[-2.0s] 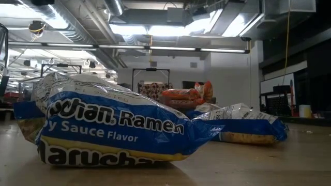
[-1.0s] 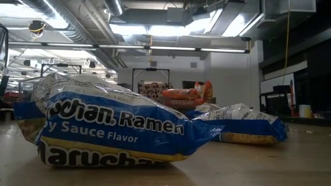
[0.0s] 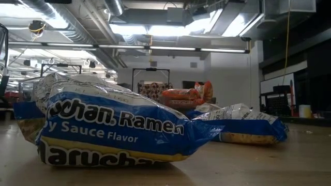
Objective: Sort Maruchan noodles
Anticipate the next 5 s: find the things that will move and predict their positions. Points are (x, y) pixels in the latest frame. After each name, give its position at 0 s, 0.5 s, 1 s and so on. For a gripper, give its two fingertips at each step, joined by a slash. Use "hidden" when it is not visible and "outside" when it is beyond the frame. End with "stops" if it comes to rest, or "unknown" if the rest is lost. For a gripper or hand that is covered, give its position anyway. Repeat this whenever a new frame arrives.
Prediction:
robot's left gripper: (66, 5)/outside (66, 1)/outside outside outside outside outside outside outside outside outside outside

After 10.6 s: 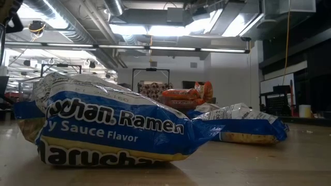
clear plastic bag: (1, 52) (1, 52) (1, 52) (1, 52) (1, 52) (1, 52) (2, 53) (2, 54) (2, 54) (2, 54) (3, 58)
robot's right gripper: outside outside outside outside outside outside outside outside (18, 8)/(39, 32) outside/(126, 8) outside/(141, 12)

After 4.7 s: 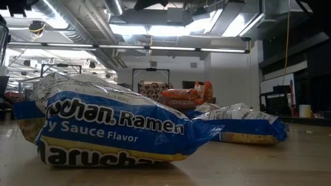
blue ramen packet: (240, 125) (240, 125) (240, 125) (240, 125) (240, 125) (233, 125) (215, 123) (193, 119) (186, 120) (183, 119) (172, 90)
clear plastic bag: (2, 54) (4, 61) (5, 68) stops
robot's right gripper: outside/(136, 8) (141, 0)/(144, 13) (147, 7)/(150, 18) (197, 38)/(196, 43) (247, 50)/(234, 58) (281, 113)/(238, 101) (254, 140)/(221, 111) (217, 120)/(200, 95) (197, 136)/(183, 112) (197, 120)/(191, 111) (171, 84)/(171, 84)

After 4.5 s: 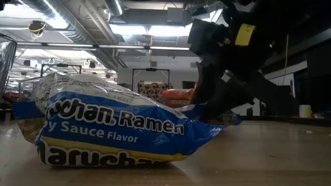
blue ramen packet: (183, 119) (172, 90) hidden hidden hidden hidden (3, 67) (9, 93) stops
clear plastic bag: (5, 68) (5, 68) (5, 68) (5, 68) (5, 68) (5, 68) (6, 75) (20, 87) stops
robot's right gripper: (197, 120)/(191, 111) (171, 84)/(171, 84) outside outside outside outside outside (34, 18)/(47, 35) (179, 58)/(180, 60) (215, 91)/(217, 91) (216, 114)/(220, 109)

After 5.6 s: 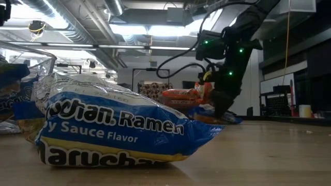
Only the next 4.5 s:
blue ramen packet: (214, 115) (177, 90) (122, 53) (67, 15) (38, 30) (12, 52) (4, 70) stops
robot's right gripper: (215, 118)/(220, 112) (210, 113)/(211, 113) (162, 59)/(162, 59) outside outside (5, 18)/(6, 19) outside/(19, 29) (125, 31)/(128, 43) (227, 57)/(223, 63) (161, 86)/(199, 114)

